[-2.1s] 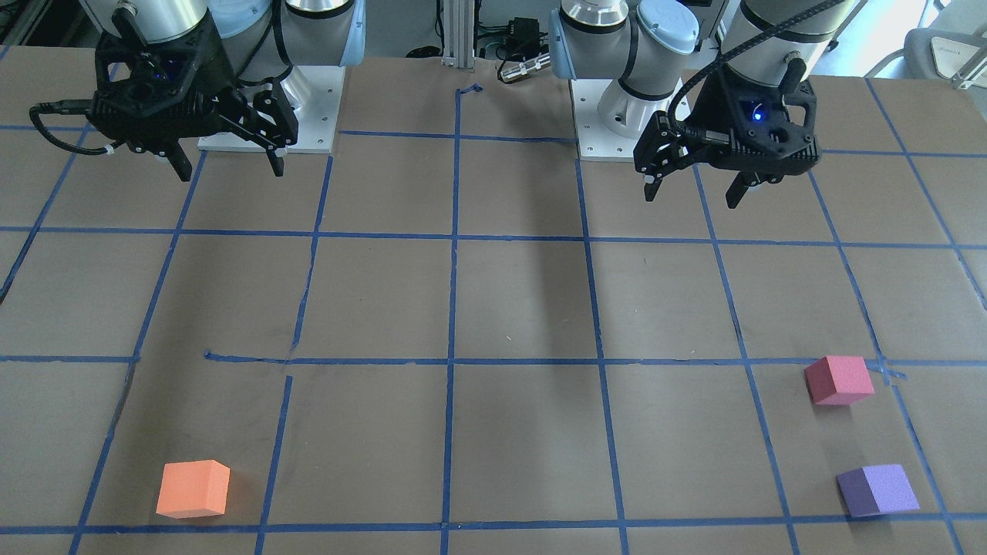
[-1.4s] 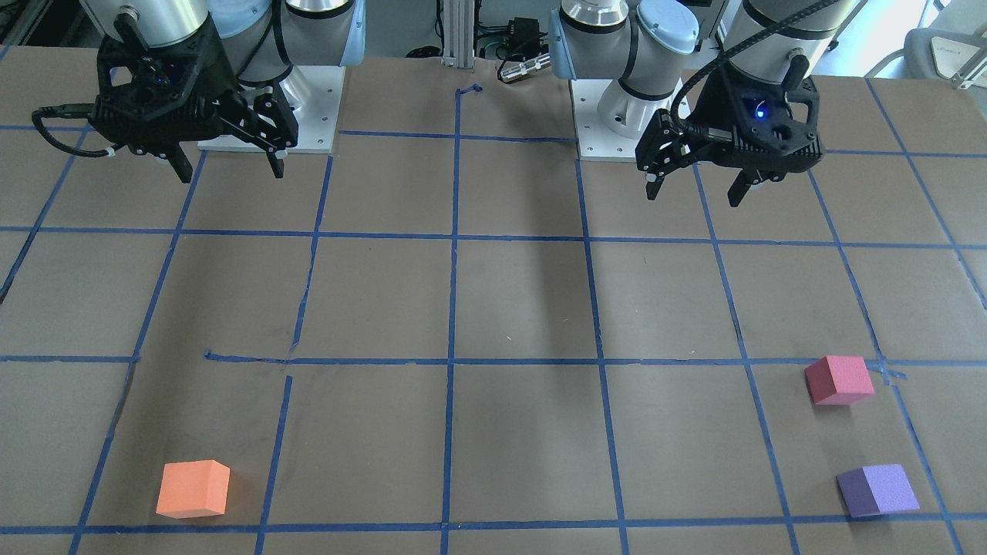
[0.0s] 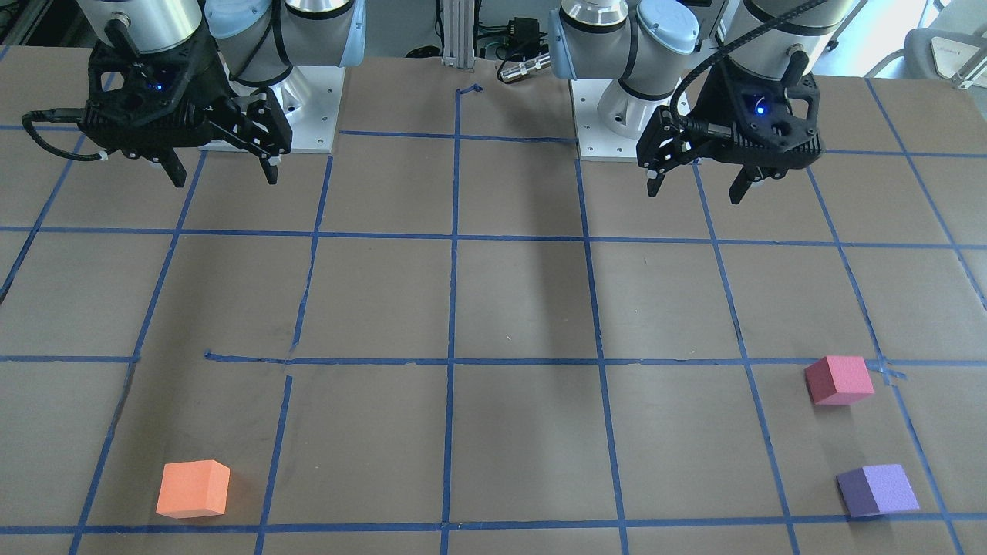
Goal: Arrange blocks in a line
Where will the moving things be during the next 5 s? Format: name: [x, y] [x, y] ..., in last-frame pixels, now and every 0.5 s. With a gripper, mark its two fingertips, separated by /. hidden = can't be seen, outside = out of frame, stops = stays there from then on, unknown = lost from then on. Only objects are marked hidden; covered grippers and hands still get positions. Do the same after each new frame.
orange block: [193, 489] [193, 489] [193, 489] [193, 489] [193, 489] [193, 489] [193, 489] [193, 489] [193, 489] [194, 489] [236, 481]
robot's right gripper: [263, 179]/[175, 181] [232, 205]/[146, 204] [206, 259]/[121, 256] [198, 323]/[116, 322] [203, 397]/[122, 400] [217, 452]/[142, 458] [223, 470]/[151, 477] [219, 479]/[146, 486] [218, 486]/[145, 493] [217, 489]/[154, 495] [200, 499]/[154, 503]

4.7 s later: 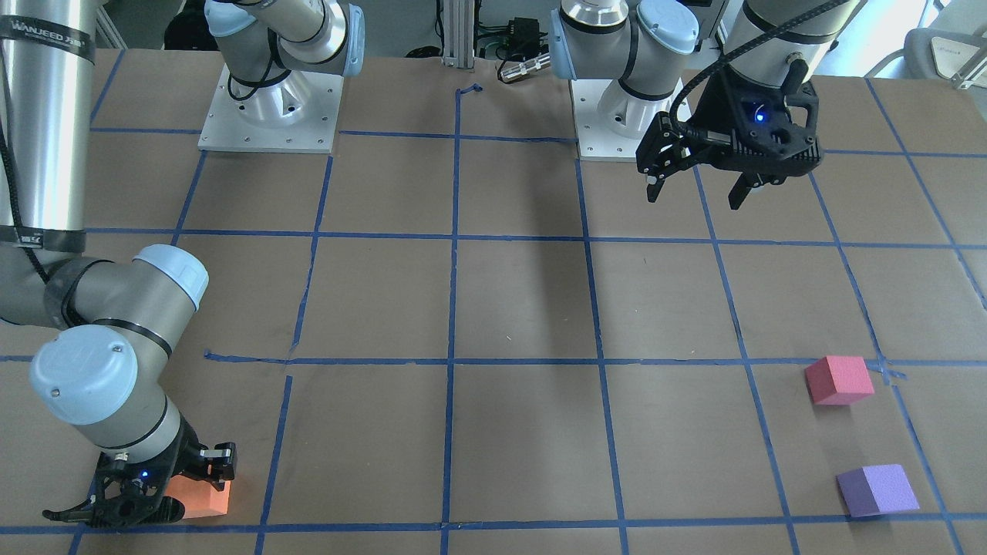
orange block: [194, 489] [257, 477] [319, 466] [375, 455] [413, 445] [451, 435] [469, 430] stops
robot's left gripper: [728, 205]/[653, 199] [728, 204]/[654, 198] [730, 200]/[655, 194] [731, 196]/[656, 190] [736, 194]/[662, 191] [737, 195]/[663, 192] [737, 196]/[663, 192] [741, 197]/[666, 193] [752, 198]/[677, 194] [759, 209]/[684, 206] [640, 281]/[569, 278]
robot's right gripper: [211, 491]/[162, 496] [204, 497]/[156, 501] [293, 479]/[248, 479] [402, 446]/[361, 441] [463, 422]/[424, 416] [476, 424]/[439, 420] [493, 426]/[456, 425] [493, 428]/[440, 426] [494, 397]/[427, 391] [406, 337]/[325, 334] [281, 262]/[187, 255]

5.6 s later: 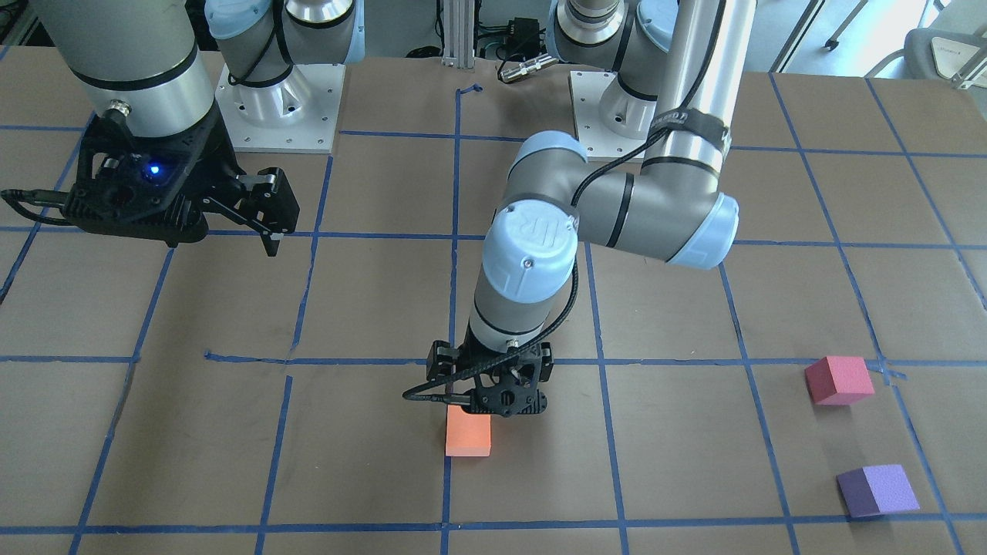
orange block: [469, 430] [469, 430] [470, 430] [475, 430] [717, 448] [832, 430] [880, 421] [882, 423] [883, 426] [873, 426] [862, 426]
robot's left gripper: [512, 388]/[448, 389] [495, 427]/[434, 428] [491, 434]/[448, 436] [524, 441]/[484, 442] [718, 448]/[678, 456] [853, 419]/[815, 425] [899, 411]/[863, 412] [903, 420]/[869, 421] [887, 424]/[856, 427] [874, 426]/[842, 427] [863, 425]/[832, 425]
robot's right gripper: [265, 248]/[172, 240] [272, 232]/[184, 224] [256, 228]/[168, 223] [259, 213]/[172, 209] [279, 205]/[193, 204] [265, 206]/[178, 204] [256, 208]/[169, 203] stops

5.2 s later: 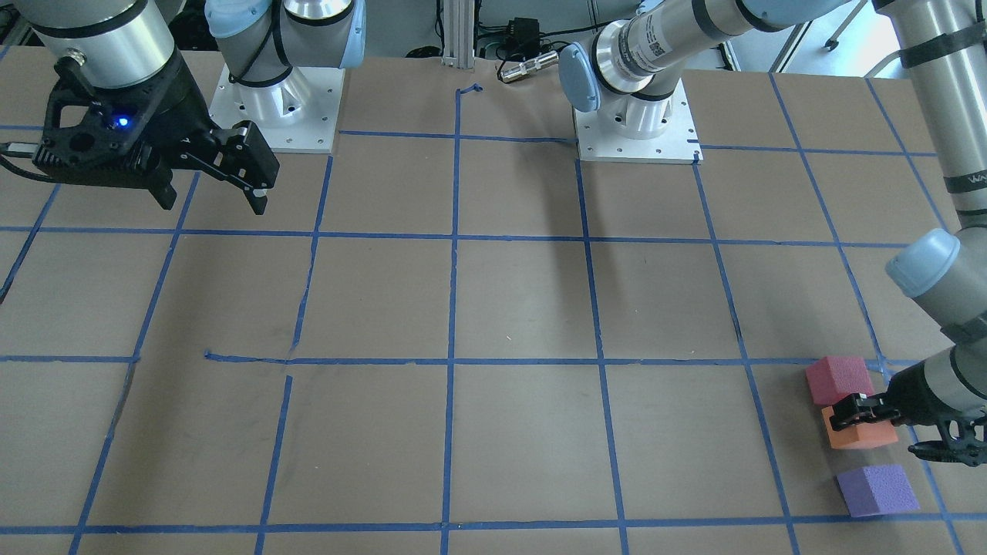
robot's left gripper: [861, 426]/[831, 426] [861, 427]/[830, 427] [893, 420]/[840, 420] [907, 375]/[847, 373] [805, 323]/[733, 322] [706, 261]/[630, 256] [716, 229]/[638, 224] [736, 204]/[659, 202] [735, 190]/[658, 188] stops
robot's right gripper: [252, 207]/[165, 202] [251, 209]/[163, 204] [235, 212]/[148, 206] stops

